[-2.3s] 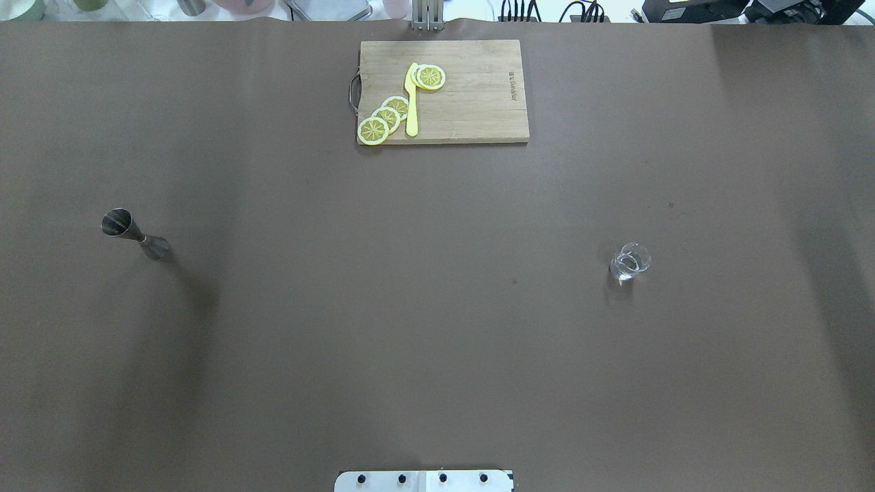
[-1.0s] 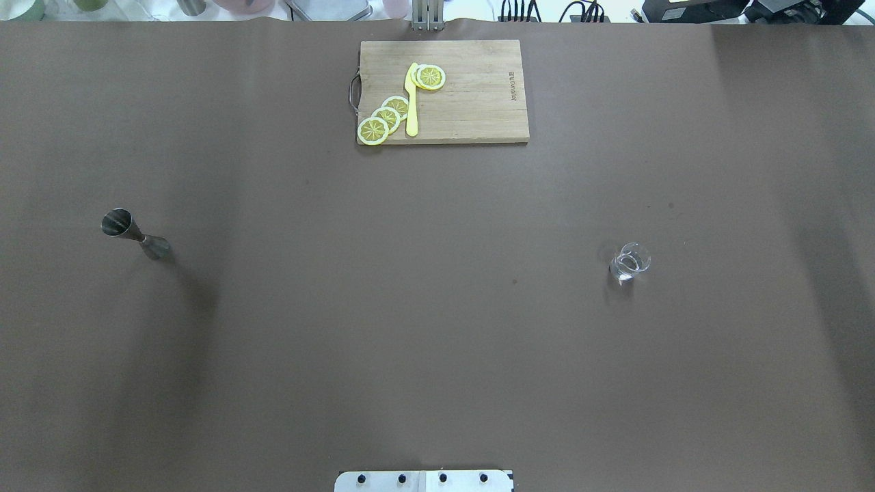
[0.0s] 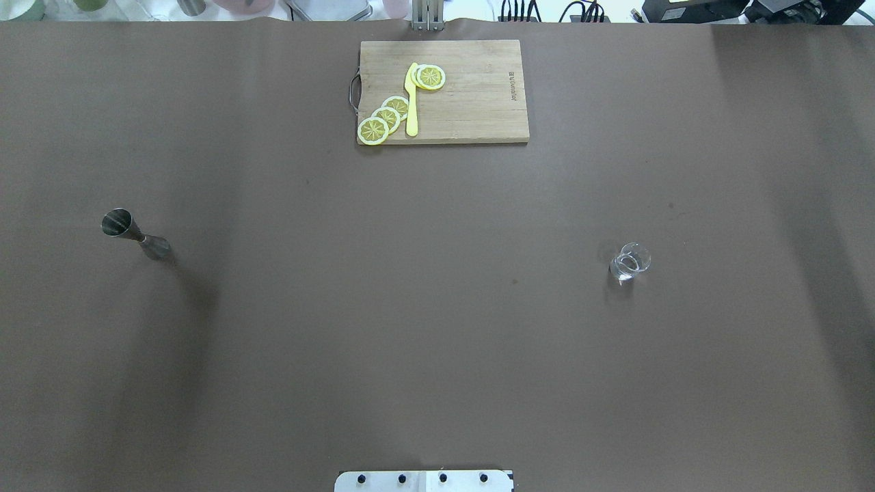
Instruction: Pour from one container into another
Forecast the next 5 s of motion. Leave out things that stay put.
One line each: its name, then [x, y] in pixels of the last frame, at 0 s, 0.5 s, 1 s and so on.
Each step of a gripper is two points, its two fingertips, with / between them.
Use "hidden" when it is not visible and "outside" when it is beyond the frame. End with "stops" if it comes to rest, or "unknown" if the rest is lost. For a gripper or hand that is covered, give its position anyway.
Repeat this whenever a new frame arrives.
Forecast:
robot's right gripper: outside outside outside [846, 196]/[873, 168] outside [871, 231]/outside [838, 205]/[842, 162] [780, 190]/[781, 148] [732, 188]/[731, 145] [703, 198]/[701, 154] [692, 238]/[688, 191]

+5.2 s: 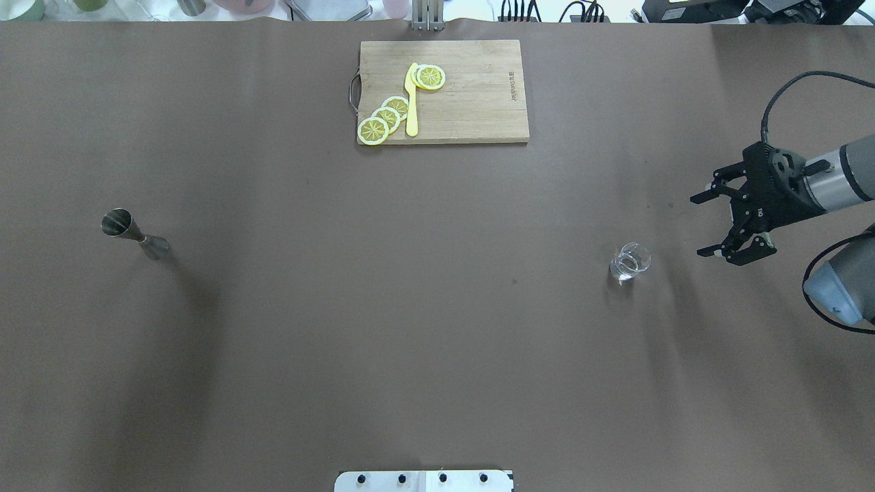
robot's left gripper: outside outside outside outside outside/[15, 254] [48, 220]/[90, 254] [85, 231]/[128, 264] [80, 234]/[129, 261] [71, 242]/[124, 254] [78, 251]/[125, 253] [105, 253]/[154, 254]
robot's right gripper: [697, 254]/[690, 205] [693, 274]/[684, 225] [687, 279]/[676, 230] [667, 274]/[658, 226] [641, 270]/[636, 223] [632, 279]/[626, 232] [629, 282]/[624, 235] [627, 283]/[621, 236] [624, 284]/[621, 239] [619, 288]/[616, 244] [617, 289]/[614, 246]

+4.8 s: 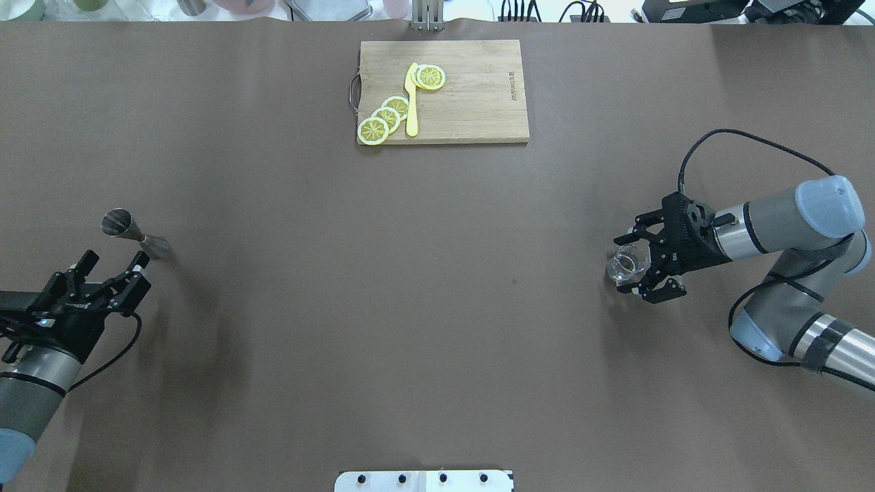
steel jigger: [135, 234] [135, 234] [135, 234] [135, 234] [135, 232] [135, 230] [143, 222] [201, 212] [265, 198] [353, 197] [399, 187]
small clear glass measuring cup: [626, 264] [626, 264] [626, 264] [626, 264] [627, 261] [629, 256] [636, 245] [653, 223] [667, 187] [667, 167] [657, 157]
robot's left gripper: [97, 252]/[145, 253] [107, 255]/[157, 257] [114, 250]/[165, 251] [114, 230]/[165, 229] [121, 220]/[166, 218] [136, 217]/[162, 216] [155, 209]/[167, 209] [213, 200]/[226, 202] [264, 184]/[277, 188] [358, 175]/[371, 181] [403, 166]/[416, 174]
robot's right gripper: [617, 289]/[615, 246] [617, 289]/[614, 246] [620, 290]/[617, 246] [619, 289]/[616, 249] [616, 285]/[614, 252] [615, 278]/[613, 254] [623, 262]/[622, 238] [640, 243]/[638, 218] [655, 209]/[653, 183] [652, 192]/[649, 165] [642, 183]/[640, 154]

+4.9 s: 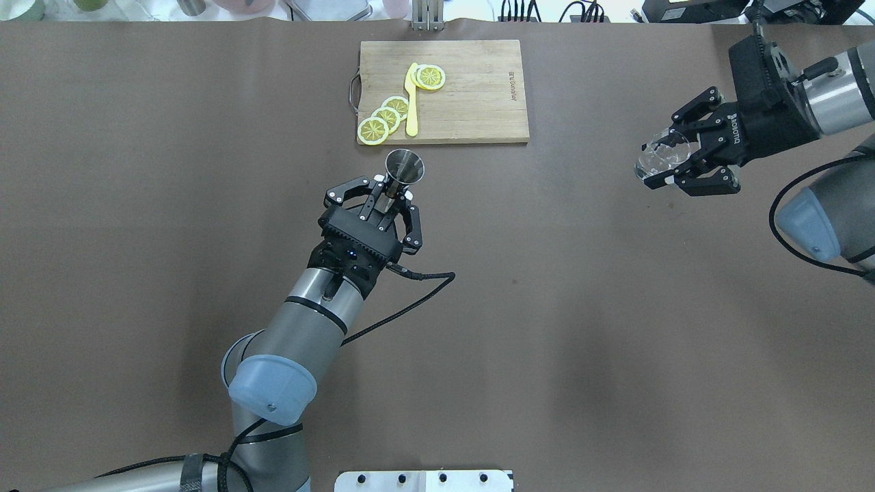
steel jigger: [394, 191] [434, 160] [437, 145] stops
small clear glass measuring cup: [660, 160] [635, 141] [605, 132] [592, 125] [580, 116] [571, 98] [556, 86] [536, 79] [517, 72] hidden hidden
robot's left gripper: [397, 168]/[410, 176] [436, 144]/[449, 153] [437, 130]/[449, 138] [436, 125]/[448, 133] [434, 126]/[446, 135] stops
robot's right gripper: [644, 184]/[642, 155] [620, 172]/[620, 142] [587, 167]/[588, 138] [570, 169]/[572, 141] [564, 154]/[568, 125] [563, 136]/[566, 106] [554, 122]/[555, 92] [538, 111]/[539, 81] [519, 111]/[519, 81] [518, 108]/[516, 77] [499, 115]/[495, 85]

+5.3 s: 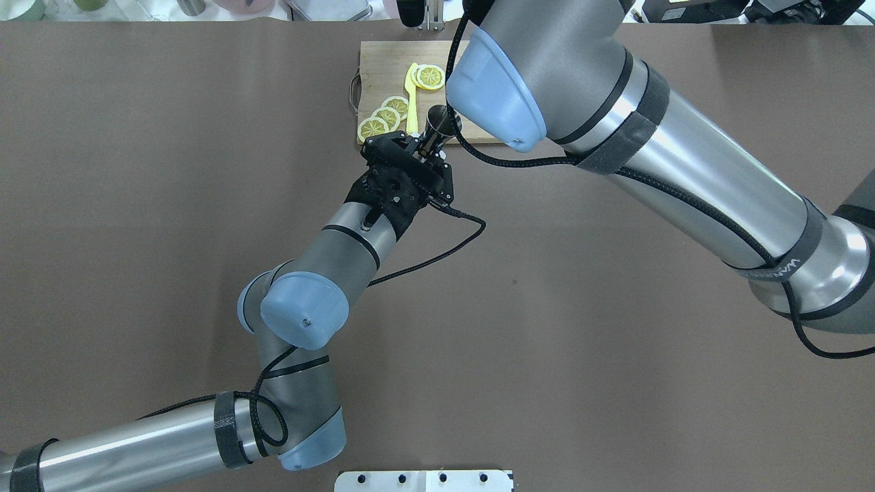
robot's right gripper: [495, 117]/[491, 87] [496, 122]/[491, 93] [489, 136]/[484, 108] [492, 141]/[487, 113] [487, 142]/[481, 115] [489, 142]/[484, 115] [495, 142]/[488, 116] [493, 144]/[487, 118] [487, 131]/[481, 105] [479, 114]/[472, 86] [496, 97]/[488, 67]

